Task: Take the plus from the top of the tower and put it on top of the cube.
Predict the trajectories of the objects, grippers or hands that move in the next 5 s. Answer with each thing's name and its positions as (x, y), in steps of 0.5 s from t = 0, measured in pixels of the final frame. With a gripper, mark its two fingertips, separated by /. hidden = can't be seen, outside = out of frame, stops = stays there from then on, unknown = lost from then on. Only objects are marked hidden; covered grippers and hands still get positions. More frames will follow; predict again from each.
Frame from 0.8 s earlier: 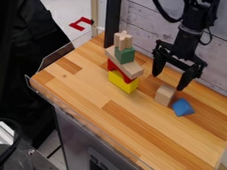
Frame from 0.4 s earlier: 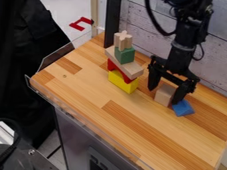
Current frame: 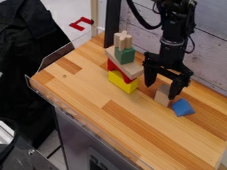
wooden plus-shaped block: (123, 40) (123, 40) (123, 40) (123, 40) (123, 40) (123, 40) (123, 40) (127, 41) (139, 46) (150, 51) (158, 60)
black robot gripper: (148, 86)/(171, 99) (151, 55)/(176, 69) (140, 32)/(168, 45) (122, 29)/(150, 40) (114, 29)/(141, 39) (108, 31)/(134, 40) (112, 37)/(131, 44) (118, 38)/(132, 44) (131, 42)/(145, 48) (143, 47)/(158, 53) (151, 56)/(166, 63)

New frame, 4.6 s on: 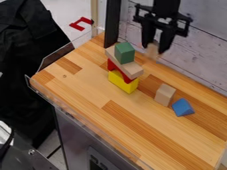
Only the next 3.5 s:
wooden plus-shaped block: (153, 51) (159, 62) (166, 72) (167, 80) (166, 84) stops
black robot gripper: (145, 48)/(161, 54) (152, 58)/(167, 65) (159, 69)/(173, 76) (160, 77)/(175, 84) (157, 81)/(172, 88) (153, 71)/(179, 83) (157, 43)/(187, 54) (141, 44)/(170, 55)

